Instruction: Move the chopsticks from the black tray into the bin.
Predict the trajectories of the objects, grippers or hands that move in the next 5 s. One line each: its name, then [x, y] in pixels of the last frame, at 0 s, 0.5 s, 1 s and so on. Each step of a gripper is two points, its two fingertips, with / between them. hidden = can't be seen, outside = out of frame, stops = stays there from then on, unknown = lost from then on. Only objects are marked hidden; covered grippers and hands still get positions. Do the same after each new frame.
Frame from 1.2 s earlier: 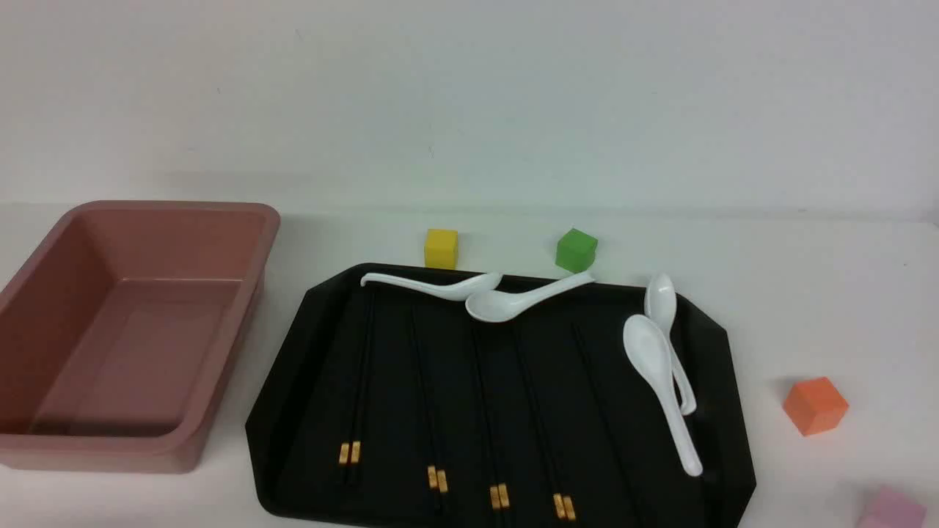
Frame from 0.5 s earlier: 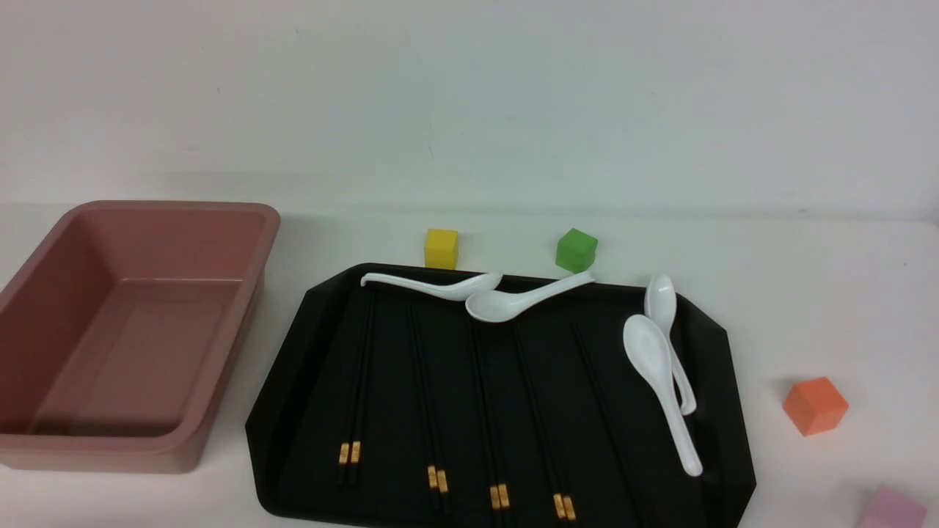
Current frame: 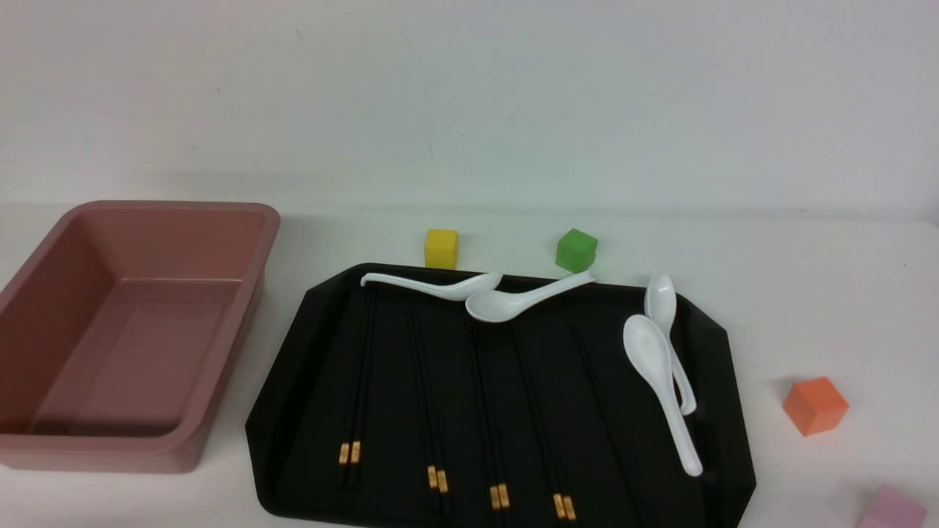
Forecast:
black chopstick with gold band: [355, 386] [355, 386] [355, 386] [355, 386] [355, 386] [355, 386] [356, 386] [358, 382] [294, 352] [129, 290] [90, 298]
black chopstick with gold band: [362, 386] [362, 386] [362, 386] [362, 386] [362, 386] [362, 386] [362, 386] [364, 382] [301, 352] [137, 290] [98, 298]
robot's left gripper: outside outside [70, 519]/[50, 489] [121, 422]/[121, 422] [263, 510]/[263, 510] [333, 430]/[359, 430] [341, 438]/[379, 436] [357, 443]/[374, 440] [346, 364]/[363, 360] [105, 296]/[127, 292] [90, 353]/[109, 347]

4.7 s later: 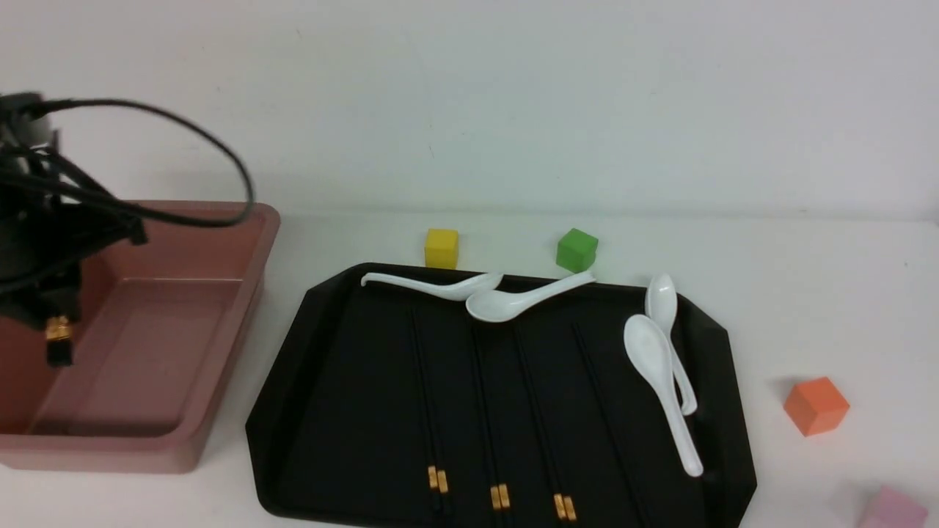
black chopstick with gold band: [63, 265] [109, 320] [130, 346] [142, 362] stops
black chopstick with gold band: [72, 265] [116, 320] [143, 349] [166, 368] [175, 370] stops
robot's left gripper: [44, 317]/[66, 312] [104, 373]/[121, 368] [101, 381]/[130, 371] [8, 335]/[47, 324] outside outside outside outside outside outside outside

